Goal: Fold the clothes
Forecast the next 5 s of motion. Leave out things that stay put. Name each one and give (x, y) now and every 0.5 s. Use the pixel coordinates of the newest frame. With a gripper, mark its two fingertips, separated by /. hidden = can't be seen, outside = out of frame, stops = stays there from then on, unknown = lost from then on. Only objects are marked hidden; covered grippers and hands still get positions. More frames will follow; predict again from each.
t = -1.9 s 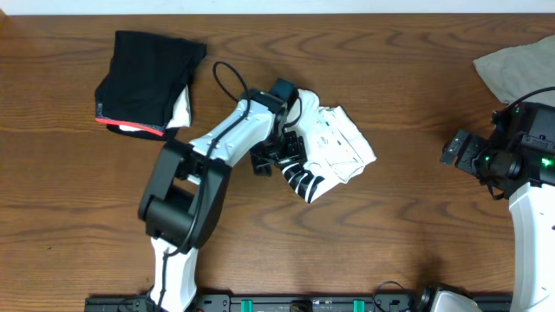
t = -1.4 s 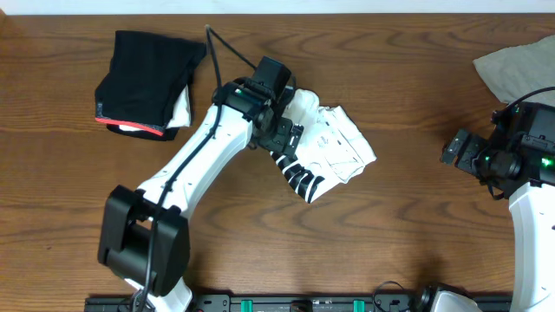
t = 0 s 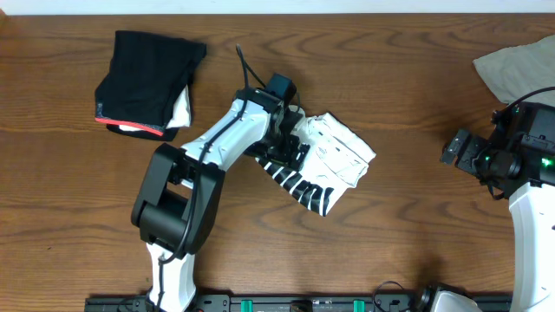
white shirt with black stripes: (315, 159) (315, 159) (316, 160) (317, 160) (321, 164) stops
robot's left gripper: (269, 155)/(301, 167) (271, 148)/(303, 165) (278, 147)/(307, 171) (280, 149)/(308, 172) (284, 158)/(314, 179) (290, 162)/(314, 175) (297, 167)/(312, 175) (303, 170)/(309, 173) (282, 164)/(315, 178) (270, 148)/(306, 159) (265, 151)/(300, 161)

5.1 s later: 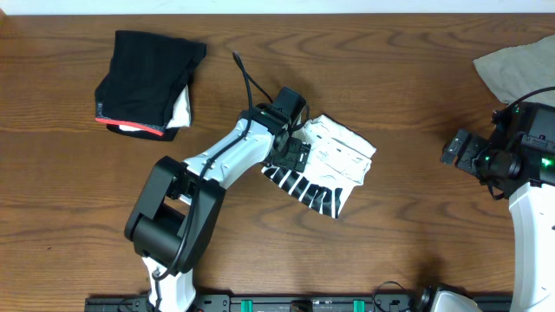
white shirt with black stripes: (321, 164) (322, 164) (323, 165) (323, 166) (322, 167) (322, 167) (321, 167) (322, 169) (324, 170) (327, 171) (331, 171)
robot's left gripper: (265, 151)/(300, 162) (268, 154)/(303, 163) (278, 157)/(304, 164) (294, 163)/(295, 163) (290, 150)/(291, 151) (287, 152)/(288, 153) (287, 162)/(301, 167) (288, 163)/(309, 169) (288, 171)/(309, 180) (289, 176)/(309, 184) (297, 178)/(317, 187)

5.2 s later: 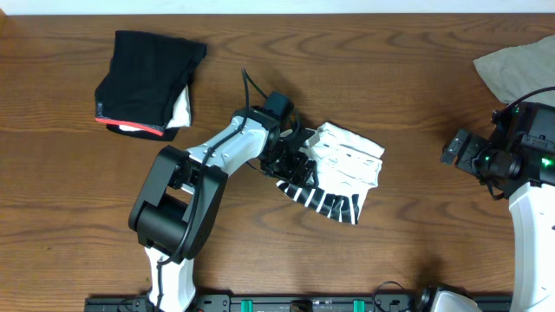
white shirt with black stripes: (332, 172) (333, 172) (335, 172) (335, 171) (335, 170) (339, 171) (343, 171) (349, 172) (336, 167) (324, 162) (281, 104)
robot's left gripper: (298, 177)/(318, 186) (299, 177)/(318, 186) (301, 174)/(321, 182) (301, 174)/(321, 181) (303, 175)/(323, 183) (312, 180)/(332, 189) (318, 181)/(335, 186) (330, 186)/(343, 192) (335, 190)/(337, 191) (305, 173)/(308, 174) (272, 123)/(274, 124)
robot's right gripper: (445, 146)/(487, 167) (442, 143)/(482, 164) (415, 173)/(415, 173) (381, 185)/(381, 185) (365, 176)/(365, 176) (365, 176)/(365, 176) (365, 176)/(365, 176) (365, 176)/(365, 176) (365, 176)/(365, 176) (380, 157)/(400, 168) (382, 157)/(413, 173)

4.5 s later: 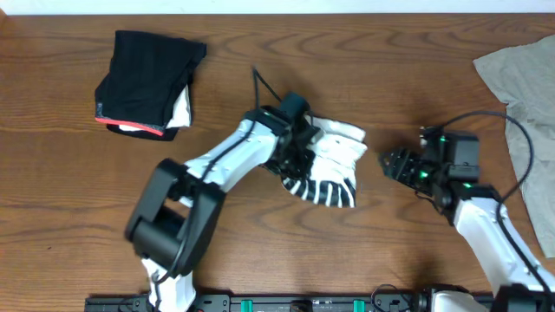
white shirt with black stripes: (324, 162) (281, 104) (207, 50) (153, 38) (140, 41) (139, 46) (139, 62) (139, 75) stops
robot's left gripper: (305, 173)/(308, 174) (272, 123)/(274, 124) (183, 53)/(188, 54) (132, 49)/(138, 48) (122, 40)/(124, 36) (141, 58)/(143, 54) (137, 79)/(139, 75) (134, 100)/(145, 82) (109, 82)/(120, 64) (148, 47)/(149, 47) (146, 63)/(146, 62)
robot's right gripper: (380, 157)/(400, 168) (382, 157)/(413, 173) stops

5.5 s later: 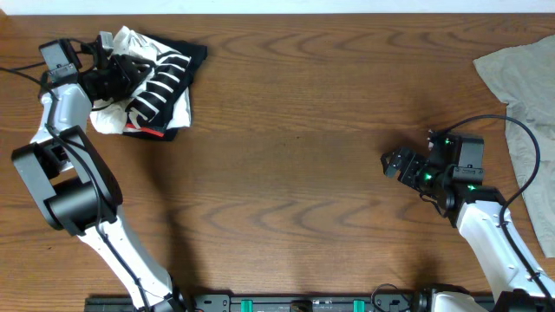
robot's left gripper: (150, 69)/(153, 65) (146, 55)/(148, 52) (163, 86)/(166, 83) (189, 48)/(197, 44) (201, 70)/(233, 54) stops
robot's right gripper: (383, 157)/(414, 174) (383, 157)/(414, 173) (383, 157)/(414, 174) (383, 157)/(414, 174) (383, 157)/(414, 174) (383, 157)/(414, 174) (383, 157)/(414, 174) (383, 157)/(414, 174) (384, 157)/(415, 174) (415, 144)/(453, 153) (428, 164)/(477, 160)

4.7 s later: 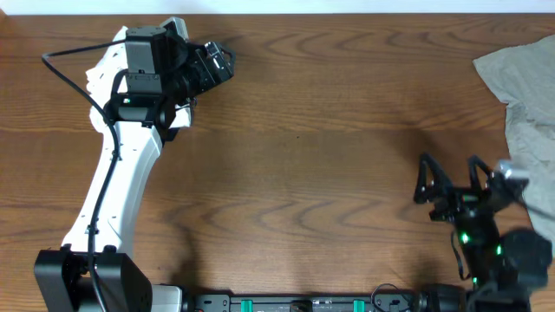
robot's left gripper: (198, 70)/(231, 54) (198, 70)/(231, 54) (198, 70)/(231, 54) (198, 70)/(231, 54) (198, 70)/(231, 54) (198, 70)/(231, 54) (198, 70)/(231, 54) (182, 84)/(219, 73) (189, 169)/(223, 164) (178, 185)/(211, 178) (159, 172)/(198, 167)
robot's right gripper: (424, 155)/(469, 158) (427, 165)/(476, 160) (421, 164)/(469, 161) (402, 175)/(449, 171) stops

